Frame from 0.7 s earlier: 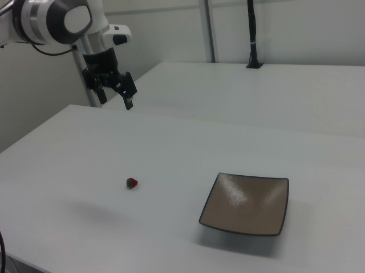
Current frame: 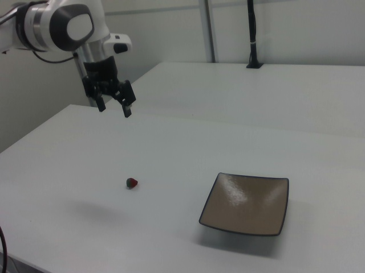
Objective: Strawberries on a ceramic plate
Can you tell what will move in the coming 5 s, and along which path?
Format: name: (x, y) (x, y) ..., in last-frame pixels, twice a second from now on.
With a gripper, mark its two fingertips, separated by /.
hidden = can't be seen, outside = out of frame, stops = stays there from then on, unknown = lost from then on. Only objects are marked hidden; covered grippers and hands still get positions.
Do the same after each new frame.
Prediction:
small red strawberry: (132, 183) (132, 183) (132, 183) (132, 183) (132, 183) (132, 183) (132, 183) (132, 183) (133, 183) (131, 167) (127, 146)
gripper: (128, 115)/(105, 110) (124, 130)/(101, 125) (122, 140)/(99, 136) (128, 145)/(105, 142) (134, 160)/(111, 158) (141, 173)/(119, 173) (143, 176)/(121, 176) (143, 180)/(123, 180) (139, 184)/(130, 184) (138, 182)/(131, 182) (135, 155)/(128, 156)

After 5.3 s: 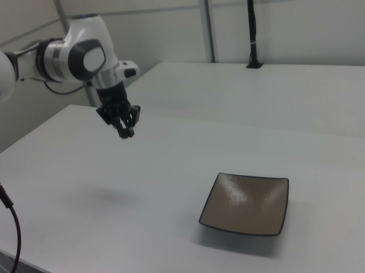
small red strawberry: (125, 133) (144, 127) (166, 126) (202, 149) (233, 175) (246, 190) (247, 198) (249, 207) stops
gripper: (132, 136)/(123, 136) (142, 118)/(133, 117) (173, 128)/(163, 129) (210, 148)/(199, 149) (241, 173)/(230, 175) (253, 197)/(243, 199) (255, 202)/(238, 205) (263, 178)/(231, 184) (220, 138)/(187, 142) (167, 115)/(137, 113) (134, 111)/(110, 106)

